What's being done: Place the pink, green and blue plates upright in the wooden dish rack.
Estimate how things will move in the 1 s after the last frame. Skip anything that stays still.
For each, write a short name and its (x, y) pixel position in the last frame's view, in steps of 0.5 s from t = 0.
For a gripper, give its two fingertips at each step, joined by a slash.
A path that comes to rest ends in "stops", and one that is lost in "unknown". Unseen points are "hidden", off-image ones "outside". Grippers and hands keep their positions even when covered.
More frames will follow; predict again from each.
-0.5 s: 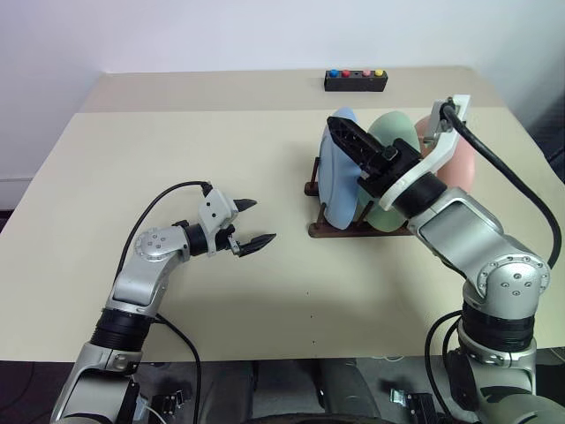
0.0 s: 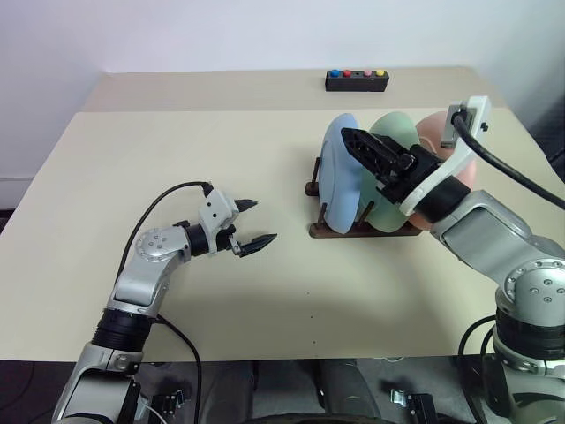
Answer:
left gripper: (258, 202)/(277, 234) (248, 193)/(269, 223) (235, 181)/(258, 210)
right gripper: (342, 130)/(349, 130) (388, 132)/(412, 123) (445, 125)/(482, 104)

